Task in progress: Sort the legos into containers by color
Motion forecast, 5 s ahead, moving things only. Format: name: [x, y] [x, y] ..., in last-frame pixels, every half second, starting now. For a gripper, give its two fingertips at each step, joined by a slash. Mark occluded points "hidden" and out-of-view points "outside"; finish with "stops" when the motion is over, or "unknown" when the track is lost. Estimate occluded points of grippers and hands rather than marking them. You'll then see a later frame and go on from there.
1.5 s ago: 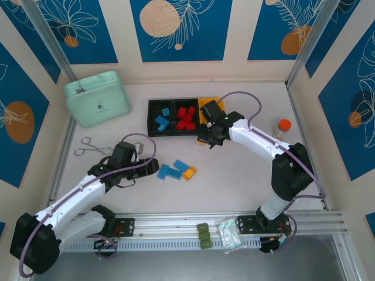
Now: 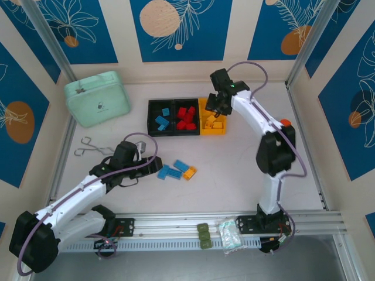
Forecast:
long yellow lego brick: [189, 173] [189, 173] [189, 173] [189, 173] hidden hidden hidden hidden [206, 105] [206, 106] [207, 108]
robot's left gripper: [151, 168]/[162, 164] [151, 169]/[162, 166] [148, 175]/[159, 171] [147, 179]/[158, 174] [147, 179]/[158, 175] [148, 179]/[159, 174] [151, 176]/[162, 172] [162, 166]/[173, 162] stops
robot's right gripper: [211, 109]/[220, 111] [199, 146]/[214, 146] [189, 175]/[207, 167] [186, 181]/[202, 168] [184, 179]/[196, 168] [188, 175]/[197, 167] [200, 145]/[212, 141] [209, 113]/[221, 114] [206, 105]/[217, 107] [205, 109]/[218, 112] [204, 106]/[218, 110]

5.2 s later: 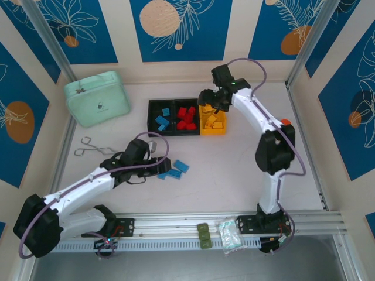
blue lego brick: [163, 172] [163, 172] [163, 172] [163, 172] [163, 172] [159, 160] [158, 131] hidden hidden [156, 114] hidden
robot's left gripper: [158, 169]/[170, 166] [152, 171]/[164, 171] [152, 177]/[165, 180] [155, 176]/[166, 179] [159, 175]/[163, 177] [154, 167]/[159, 168] [154, 136]/[158, 136] [156, 117]/[161, 117] [158, 115]/[162, 116] [155, 114]/[164, 115] [158, 125]/[171, 127]
robot's right gripper: [203, 104]/[218, 107] [199, 143]/[214, 143] [199, 174]/[210, 172] [197, 171]/[208, 171] [196, 170]/[207, 169] [195, 170]/[206, 169] [193, 170]/[205, 170] [192, 169]/[204, 169] [192, 168]/[204, 169] [192, 168]/[204, 169] [196, 168]/[209, 169]

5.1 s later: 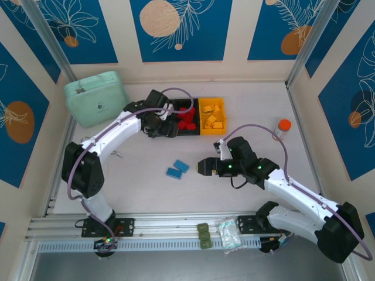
blue lego brick: [181, 166] [181, 166] hidden hidden hidden hidden [164, 121] [163, 120] [161, 121] [161, 124] hidden
robot's left gripper: [160, 130]/[173, 132] [167, 141]/[183, 149] [174, 156]/[189, 167] [176, 163]/[189, 173] [178, 163]/[187, 170] [171, 141]/[181, 146] [160, 115]/[170, 120] [158, 114]/[168, 118] [155, 114]/[168, 118] [154, 114]/[168, 118] [155, 135]/[171, 141]
robot's right gripper: [198, 168]/[211, 168] [206, 174]/[219, 175] [211, 175]/[224, 177] [212, 175]/[225, 178] [212, 175]/[224, 178] [208, 176]/[220, 179] [202, 175]/[215, 177] stops

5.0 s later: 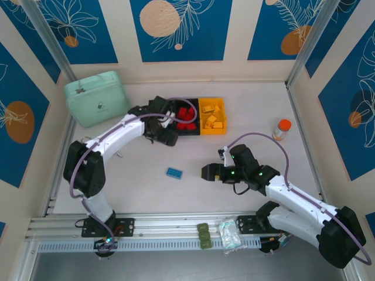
blue lego brick: [174, 173] [174, 173] [174, 173] hidden hidden hidden hidden hidden [165, 111] stops
robot's left gripper: [155, 135]/[171, 141] [157, 161]/[176, 168] [164, 165]/[183, 172] [166, 171]/[181, 177] [167, 163]/[178, 169] [156, 123]/[167, 129] [158, 109]/[168, 116] [157, 104]/[168, 110] [157, 106]/[169, 113] [157, 108]/[169, 114] [146, 116]/[164, 121]
robot's right gripper: [202, 174]/[215, 175] [203, 174]/[215, 175] [204, 181]/[217, 182] [204, 181]/[218, 182] [205, 182]/[218, 183] [202, 180]/[216, 182] [201, 181]/[215, 182] [200, 180]/[214, 181] [200, 179]/[214, 180] [200, 179]/[214, 180] [197, 162]/[213, 162]

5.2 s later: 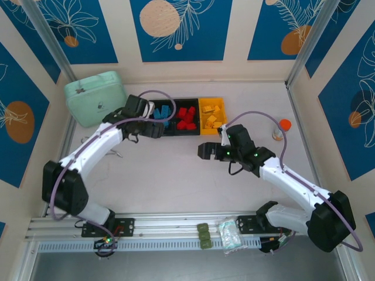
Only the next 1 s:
robot's left gripper: [138, 125]/[158, 129] [113, 134]/[136, 135] [104, 138]/[125, 137]
robot's right gripper: [200, 150]/[218, 151] [222, 130]/[244, 131] [246, 136]/[267, 139]

